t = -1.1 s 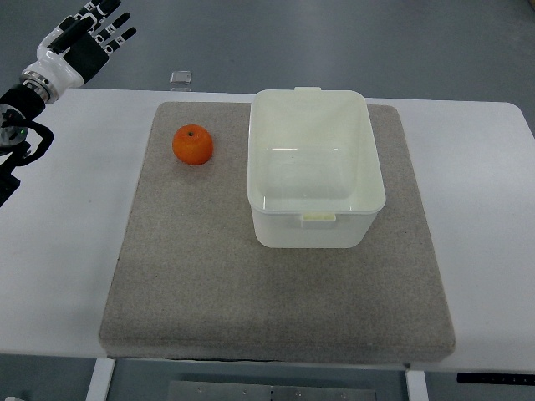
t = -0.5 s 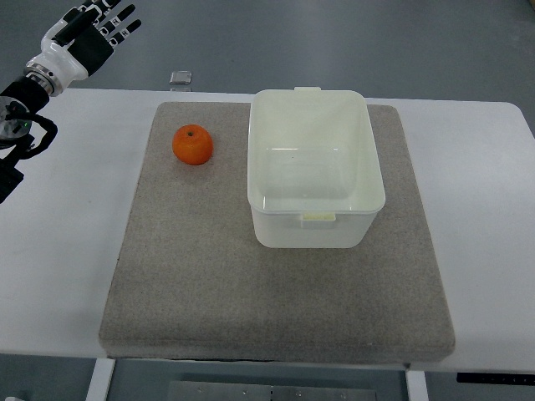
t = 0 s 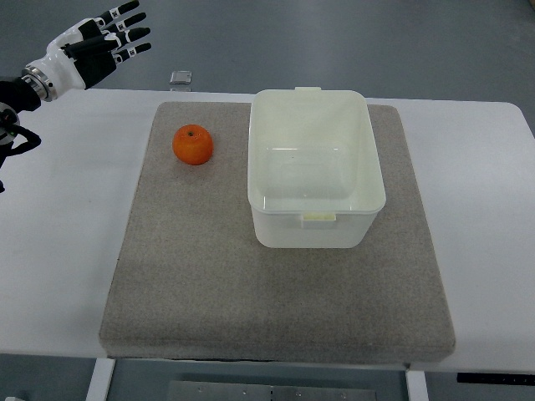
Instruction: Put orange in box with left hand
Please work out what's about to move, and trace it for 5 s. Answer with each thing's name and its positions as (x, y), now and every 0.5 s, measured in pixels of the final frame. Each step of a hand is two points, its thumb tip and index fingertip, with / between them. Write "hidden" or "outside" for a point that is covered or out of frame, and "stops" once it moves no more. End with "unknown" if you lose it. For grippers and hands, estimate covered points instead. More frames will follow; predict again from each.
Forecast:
orange: (193, 145) (193, 145) (193, 145) (193, 145) (193, 145) (190, 149) (188, 129) (203, 95) (221, 59) (301, 106) (292, 132)
left robot hand: (116, 43)/(137, 3) (164, 89)/(171, 37) (172, 117)/(182, 61) (171, 146)/(195, 93) (178, 165)/(209, 117) (181, 170)/(208, 135) (182, 150)/(206, 116) (195, 119)/(223, 81) (211, 87)/(244, 44) (287, 133)/(329, 92) (290, 147)/(339, 101)

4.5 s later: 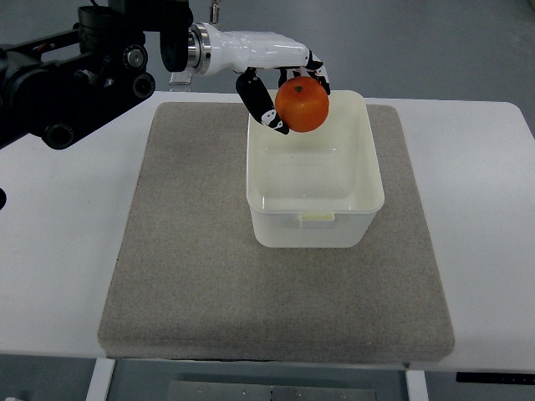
orange: (302, 104) (292, 131) (282, 157) (278, 167) stops
left robot hand: (287, 132)/(329, 92) (290, 146)/(339, 100) (293, 161)/(349, 109) (265, 141)/(317, 92) (217, 98)/(258, 58) (170, 56)/(199, 24) (147, 44)/(174, 14) (142, 52)/(171, 20) (132, 55)/(162, 22) (126, 55)/(156, 21) (127, 55)/(157, 22)

